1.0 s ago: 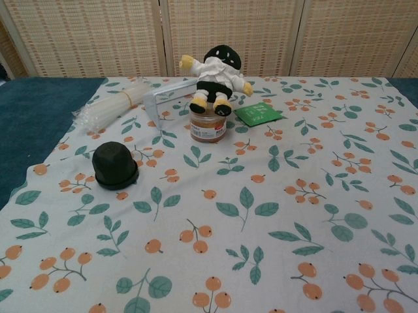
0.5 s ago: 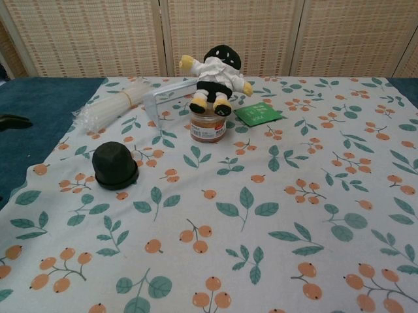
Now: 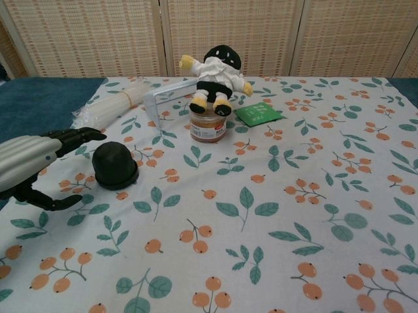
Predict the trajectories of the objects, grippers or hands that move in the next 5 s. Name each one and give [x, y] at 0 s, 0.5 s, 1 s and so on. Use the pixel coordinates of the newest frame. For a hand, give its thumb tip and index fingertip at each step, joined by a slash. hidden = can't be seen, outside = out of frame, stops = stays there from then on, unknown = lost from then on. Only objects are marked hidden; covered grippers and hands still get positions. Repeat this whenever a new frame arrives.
black dice cup: [114, 164] [114, 164] [115, 160] [115, 156] [104, 120] [76, 92] [57, 86] [71, 113] [97, 145] [106, 155] [103, 166]
black round dice tray: [117, 174] [117, 174] [118, 171] [119, 166] [114, 127] [81, 85] [64, 82] [77, 123] [98, 157] [107, 167] [106, 177]
five-fingered robot hand: [82, 197]/[106, 137] [100, 197]/[123, 138] [110, 191]/[129, 134] [110, 181]/[126, 130] [106, 142]/[108, 100] [73, 93]/[93, 99] [53, 91]/[65, 83] [65, 135]/[79, 89] [87, 167]/[112, 118] [99, 185]/[123, 132] [90, 185]/[117, 127]

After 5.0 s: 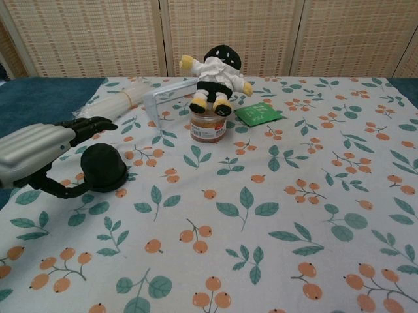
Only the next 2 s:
black dice cup: [103, 166] [103, 166] [104, 167] [98, 164] [63, 145]
five-fingered robot hand: [90, 185]/[117, 127] [94, 184]/[121, 133] [97, 185]/[123, 150] [95, 177]/[116, 145] [59, 160]/[81, 129]

